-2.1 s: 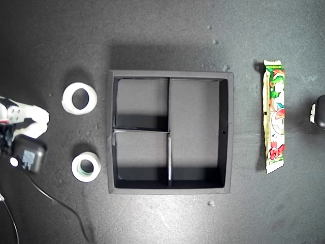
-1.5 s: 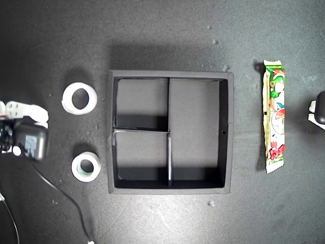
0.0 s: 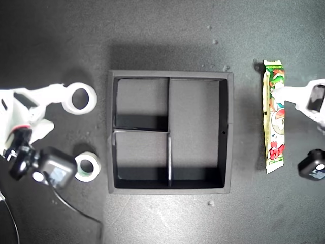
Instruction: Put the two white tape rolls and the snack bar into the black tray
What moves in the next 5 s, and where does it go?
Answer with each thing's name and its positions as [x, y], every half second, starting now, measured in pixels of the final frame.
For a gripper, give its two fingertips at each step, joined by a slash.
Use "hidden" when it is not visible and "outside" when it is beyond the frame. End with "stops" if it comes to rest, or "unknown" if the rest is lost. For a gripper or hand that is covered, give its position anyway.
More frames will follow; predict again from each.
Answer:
wide white tape roll: [80, 99] [80, 98] [80, 98] [78, 96] [76, 93] [76, 98] [97, 95] [126, 93] [140, 95] [140, 100] [140, 104]
colorful wrapped snack bar: [274, 116] [274, 116] [274, 116] [275, 117] [275, 115] [270, 111] [244, 125] [212, 144] [209, 157] [204, 147] [201, 139]
robot's left gripper: [53, 124]/[61, 104] [58, 124]/[67, 106] [66, 122]/[74, 105] [70, 114]/[73, 107] [73, 110]/[74, 109] [64, 120]/[65, 118] [91, 109]/[92, 108] [121, 113]/[122, 111] [128, 113]/[130, 110] [127, 112]/[138, 98] [72, 115]/[79, 102]
robot's right gripper: [295, 108]/[281, 97] [293, 109]/[276, 100] [283, 119]/[265, 110] [279, 114]/[266, 107] [274, 113]/[267, 110] [273, 105]/[266, 102] [237, 120]/[229, 118] [204, 151]/[196, 149] [205, 152]/[195, 150] [212, 135]/[189, 128] [270, 93]/[268, 91]

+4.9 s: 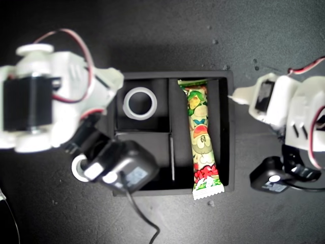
small white tape roll: [86, 167] [86, 167] [86, 167] [87, 167] [85, 165] [87, 166] [84, 159] [75, 145] [68, 153] [68, 152] [87, 153]
robot's left gripper: [88, 110]/[99, 95] [47, 145]/[51, 137] [56, 181]/[63, 172] [76, 189]/[84, 180] [83, 184]/[90, 173] [72, 176]/[79, 165] [73, 172]/[80, 159] [59, 167]/[66, 153] [63, 162]/[64, 160] [65, 163]/[65, 162] [80, 164]/[81, 162]
robot's right gripper: [254, 102]/[247, 96] [318, 92]/[318, 91] [321, 117]/[321, 117] [307, 111]/[307, 111] [308, 113]/[308, 113] [306, 116]/[306, 116] [304, 122]/[304, 122] [304, 124]/[304, 124] [304, 126]/[304, 126] [322, 117]/[322, 116] [323, 110]/[323, 108]

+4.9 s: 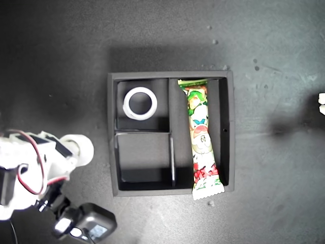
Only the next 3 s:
small white tape roll: [76, 150] [131, 162] [143, 163] [150, 165] stops
robot's left gripper: [73, 162]/[74, 160] [124, 173]/[125, 171] [141, 173]/[144, 171] [130, 175]/[144, 159] [74, 157]/[88, 137] [39, 128]/[39, 128] [44, 123]/[44, 123]

